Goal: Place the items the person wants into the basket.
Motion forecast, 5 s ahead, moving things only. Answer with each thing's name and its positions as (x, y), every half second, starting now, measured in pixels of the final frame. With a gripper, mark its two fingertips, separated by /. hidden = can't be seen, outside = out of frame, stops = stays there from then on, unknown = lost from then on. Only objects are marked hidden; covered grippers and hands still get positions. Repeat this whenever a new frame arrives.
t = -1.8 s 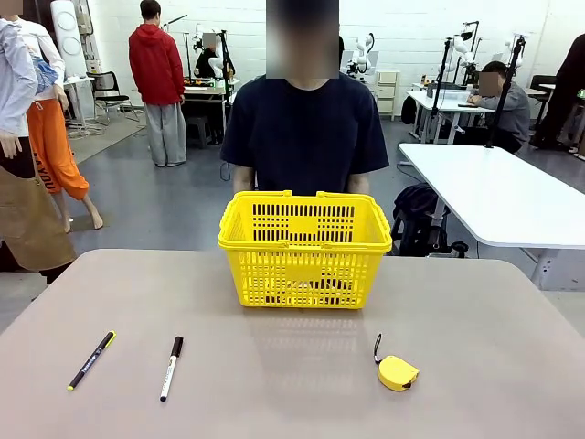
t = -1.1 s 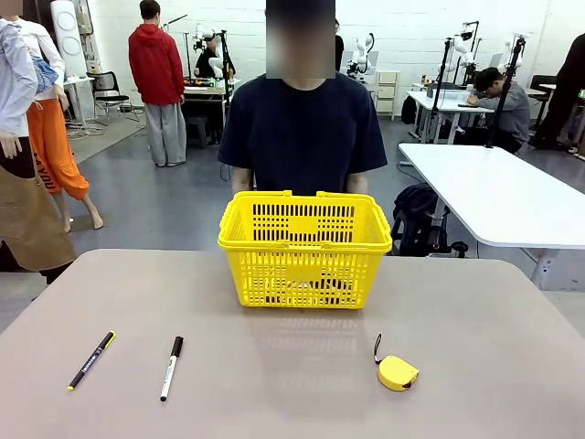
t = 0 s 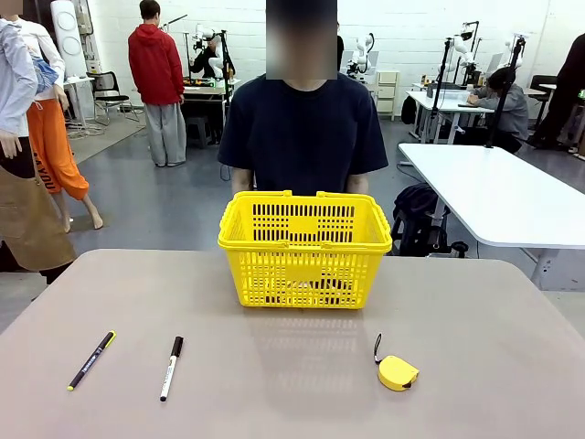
robot's right gripper: outside outside outside outside outside outside outside outside (514, 269)/(507, 287) (426, 309)/(408, 326) (429, 319)/(413, 343)

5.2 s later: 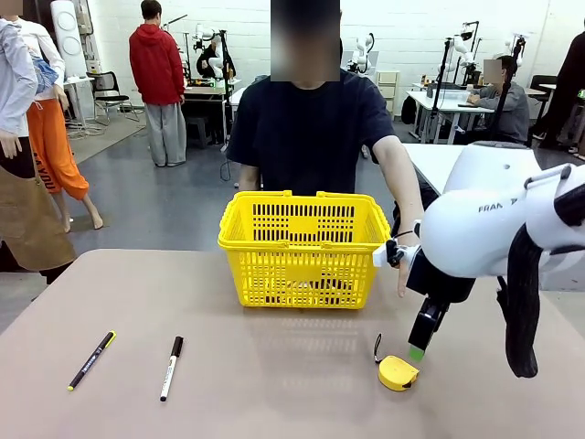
yellow tape measure: (398, 372) (398, 372) (398, 372) (398, 372) (398, 373) (398, 373) (398, 371) (398, 359) (388, 310) (363, 224) (343, 180)
robot's right gripper: (429, 330)/(413, 356) (423, 331)/(407, 358) (425, 333)/(409, 359) (416, 342)/(399, 370) (407, 356)/(391, 387) (405, 354)/(389, 385) (395, 372)/(391, 380) (396, 365)/(390, 378) (419, 303)/(399, 324) (399, 209)/(376, 227) (340, 165)/(321, 178)

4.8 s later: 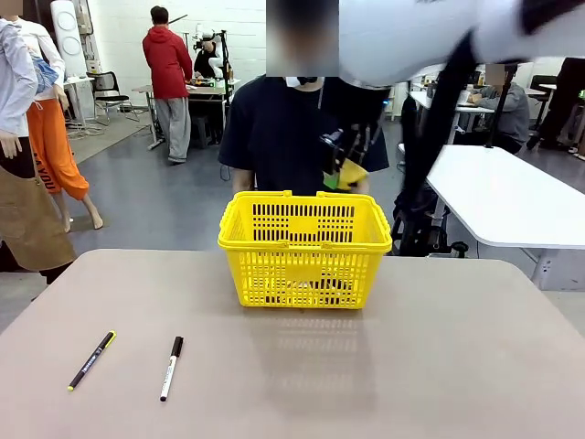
yellow tape measure: (347, 173) (337, 190) (329, 206) (327, 219) (326, 232) (326, 241) (308, 279) (303, 288) stops
robot's right gripper: (350, 169)/(329, 184) (339, 192)/(321, 203) (334, 205)/(315, 214) (332, 216)/(314, 226) (330, 239)/(314, 250) (333, 242)/(315, 256) (333, 236)/(312, 253) (363, 194)/(344, 213) (487, 226)/(465, 252) (507, 274)/(486, 299) (511, 270)/(490, 296)

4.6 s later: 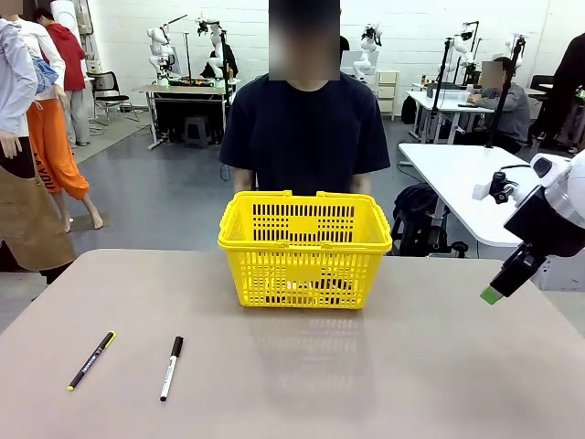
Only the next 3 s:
robot's right gripper: (507, 273)/(486, 298) (511, 270)/(490, 296) (570, 224)/(559, 249) outside outside outside outside

